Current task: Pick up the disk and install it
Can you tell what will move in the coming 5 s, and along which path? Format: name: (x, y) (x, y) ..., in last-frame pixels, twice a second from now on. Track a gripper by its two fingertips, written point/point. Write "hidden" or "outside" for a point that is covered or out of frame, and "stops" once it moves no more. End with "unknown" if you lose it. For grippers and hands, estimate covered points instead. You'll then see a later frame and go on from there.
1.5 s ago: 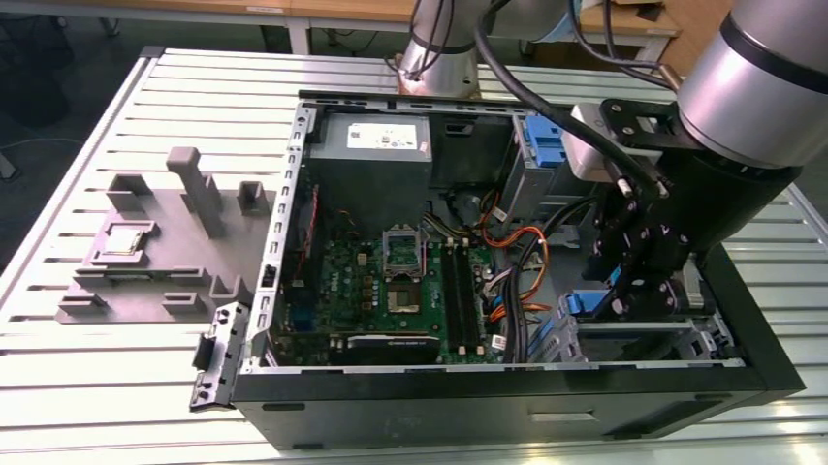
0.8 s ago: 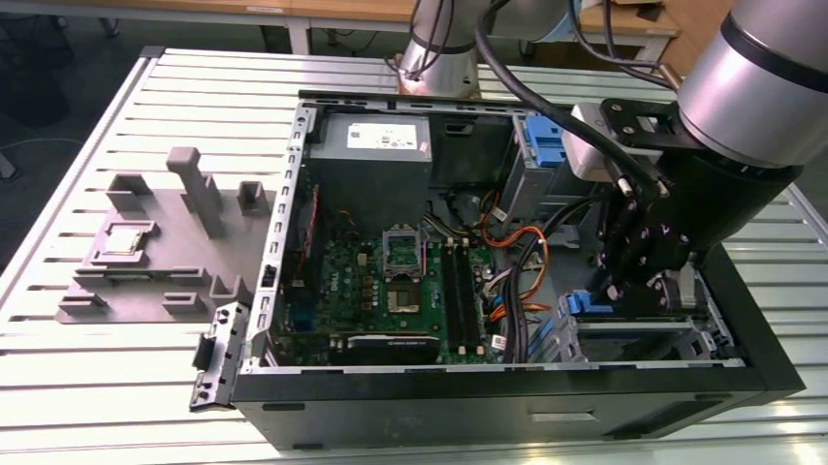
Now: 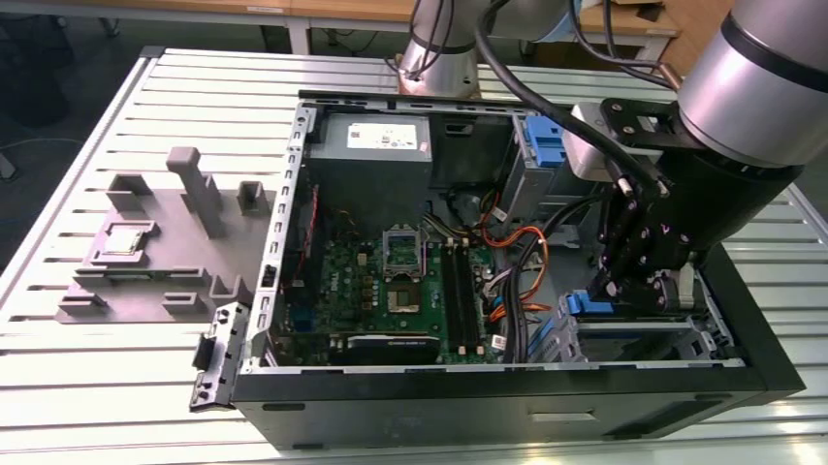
gripper: (599, 294)/(599, 294) (600, 293)/(600, 294) (602, 293)/(602, 294) (602, 293)/(602, 293) (605, 289)/(605, 290) (608, 286)/(608, 286) (611, 282)/(611, 283) (614, 279)/(614, 279) (618, 274)/(618, 275) stops

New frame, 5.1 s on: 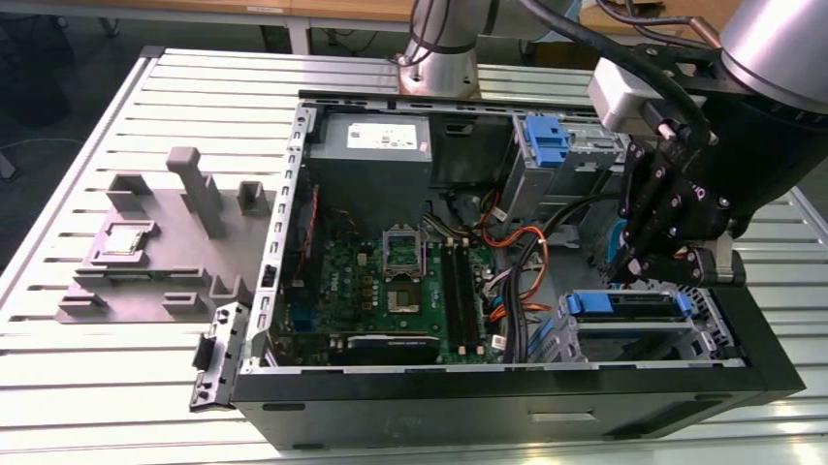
gripper: (619, 274)/(619, 274) (619, 274)/(619, 274) (624, 274)/(625, 274) (637, 274)/(637, 274) (650, 274)/(650, 274) (651, 274)/(651, 274) (651, 274)/(651, 274) (652, 273)/(652, 273) (656, 268)/(656, 268) stops

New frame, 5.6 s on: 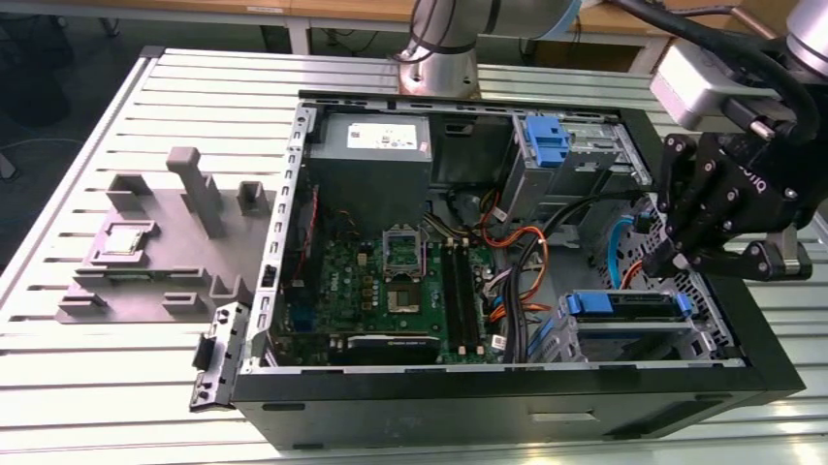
gripper: (659, 268)/(659, 269) (666, 268)/(667, 268) (676, 265)/(676, 265) (681, 262)/(681, 262) stops

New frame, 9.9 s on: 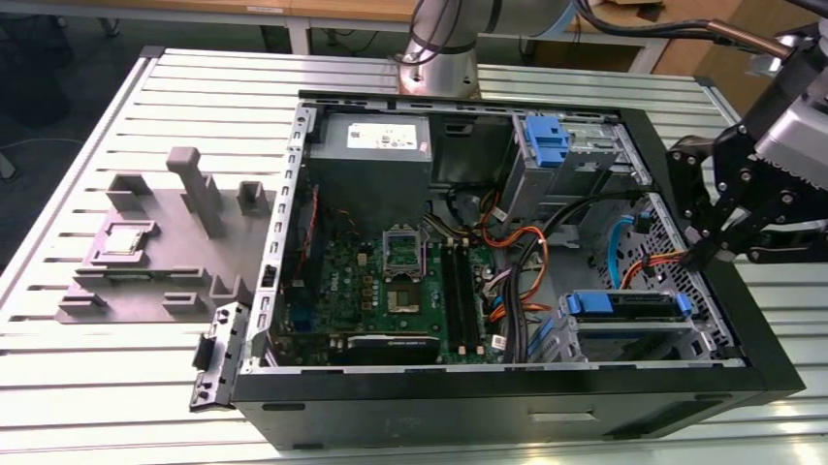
gripper: (691, 262)/(691, 262) (695, 260)/(695, 260) (698, 258)/(698, 258) (702, 256)/(703, 256) (709, 254)/(709, 254) (706, 253)/(707, 254) (706, 251)/(707, 251) (706, 251)/(707, 252) (701, 249)/(710, 253) (694, 247)/(716, 257) (696, 249)/(722, 260)

